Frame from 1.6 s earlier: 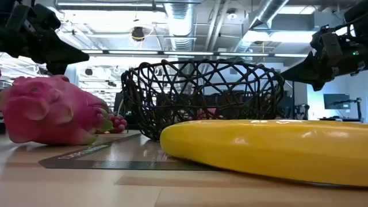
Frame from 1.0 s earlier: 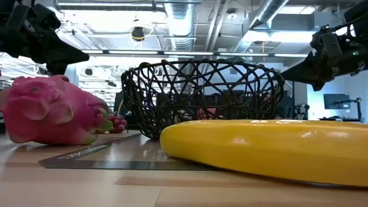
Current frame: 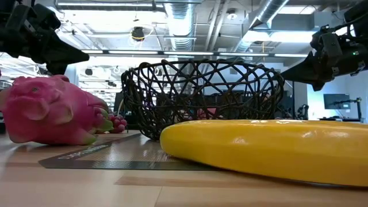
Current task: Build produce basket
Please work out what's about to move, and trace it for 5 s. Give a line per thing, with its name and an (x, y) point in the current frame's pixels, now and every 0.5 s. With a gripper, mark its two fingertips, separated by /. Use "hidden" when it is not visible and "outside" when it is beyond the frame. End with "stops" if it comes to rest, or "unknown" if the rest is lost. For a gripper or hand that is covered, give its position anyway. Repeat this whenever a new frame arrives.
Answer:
red grape bunch: (112, 124) (112, 124) (112, 124) (112, 124) (112, 124) (112, 124) (112, 124) (113, 124) (125, 87) (158, 45) (176, 66)
robot's left gripper: (88, 60)/(88, 60) (89, 57)/(89, 57) (92, 49)/(92, 49) (94, 17)/(93, 9) (83, 43)/(87, 39) (97, 81)/(106, 80) (102, 117)/(109, 119) (103, 131)/(109, 133) (114, 104)/(114, 104) (159, 28)/(159, 28) (189, 80)/(189, 80)
robot's right gripper: (279, 79)/(279, 80) (279, 79)/(279, 80) (276, 52)/(276, 54) (281, 10)/(280, 15) outside outside outside outside outside stops

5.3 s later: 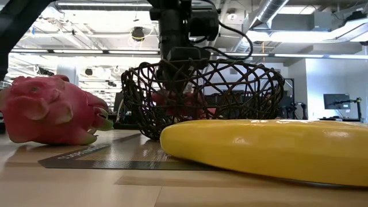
red grape bunch: (176, 103) (185, 120) stops
red grape bunch: hidden hidden hidden hidden hidden hidden (266, 76) (239, 5) (208, 49) (201, 92) (201, 106)
robot's left gripper: (177, 105)/(177, 105) (179, 104)/(184, 103) (193, 63)/(199, 58) (166, 44)/(168, 42) (154, 23)/(156, 19) (136, 2)/outside outside stops
robot's right gripper: outside outside (307, 1)/(310, 9) (304, 52)/(315, 53) (285, 101)/(296, 103) (279, 133)/(289, 133) (272, 115)/(274, 115) (229, 3)/(230, 5) (203, 60)/(203, 60) (197, 110)/(197, 110) (201, 93)/(207, 97)

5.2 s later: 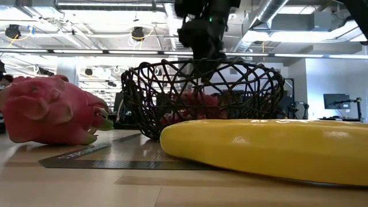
robot's right gripper: (197, 78)/(204, 84) (207, 64)/(214, 69) (213, 71)/(222, 76) (213, 87)/(223, 92) (212, 106)/(223, 111) (212, 106)/(223, 111) (211, 110)/(222, 115) (211, 110)/(221, 115) (208, 118)/(219, 123) (212, 120)/(213, 121) (208, 73)/(208, 73)

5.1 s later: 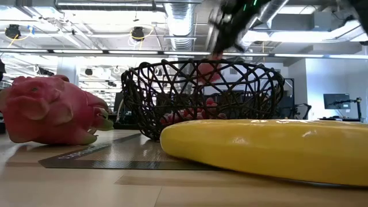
pink dragon fruit: (209, 70) (223, 51) (231, 54) (233, 86) (243, 98) (241, 100) (236, 102) stops
robot's left gripper: outside outside outside outside outside outside outside (94, 42)/(101, 32) (37, 49)/(40, 25) (47, 82)/(53, 62) (53, 90)/(61, 68)
robot's right gripper: (211, 57)/(211, 57) (230, 4)/(230, 4) (222, 39)/(222, 39) (233, 57)/(233, 57) (241, 81)/(241, 81) (227, 68)/(232, 67) (218, 34)/(228, 34) (234, 6)/(242, 8) outside/(245, 2) outside/(243, 1) outside

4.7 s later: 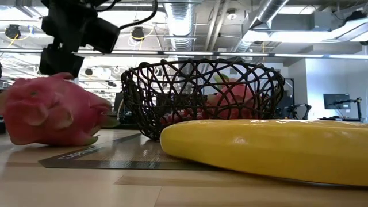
pink dragon fruit: (55, 112) (59, 112) (60, 112) (65, 109) (70, 73) (80, 32) (98, 16) (112, 9) (126, 5) stops
robot's left gripper: (66, 78)/(72, 54) (68, 83)/(75, 58) (64, 88)/(71, 66) (74, 83)/(75, 82) (72, 47)/(72, 47) (100, 1)/(100, 1) outside outside outside outside outside
robot's right gripper: outside/(243, 1) outside outside outside outside (234, 1)/(237, 2) outside (177, 23)/(177, 23) (152, 4)/(150, 9) outside/(156, 8) (160, 25)/(157, 45)

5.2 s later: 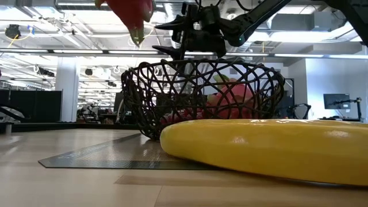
pink dragon fruit: (130, 6) (130, 8) (131, 6) (127, 2) (127, 7) (123, 12) (117, 18) stops
robot's right gripper: (156, 27)/(154, 47) (152, 9)/(148, 30) (148, 33)/(147, 54) (134, 10)/(128, 32) (149, 13)/(142, 32) (153, 16)/(146, 35) (154, 18)/(147, 37) (145, 22)/(139, 43) (129, 20)/(125, 42) (117, 21)/(115, 43) (113, 43)/(116, 63)

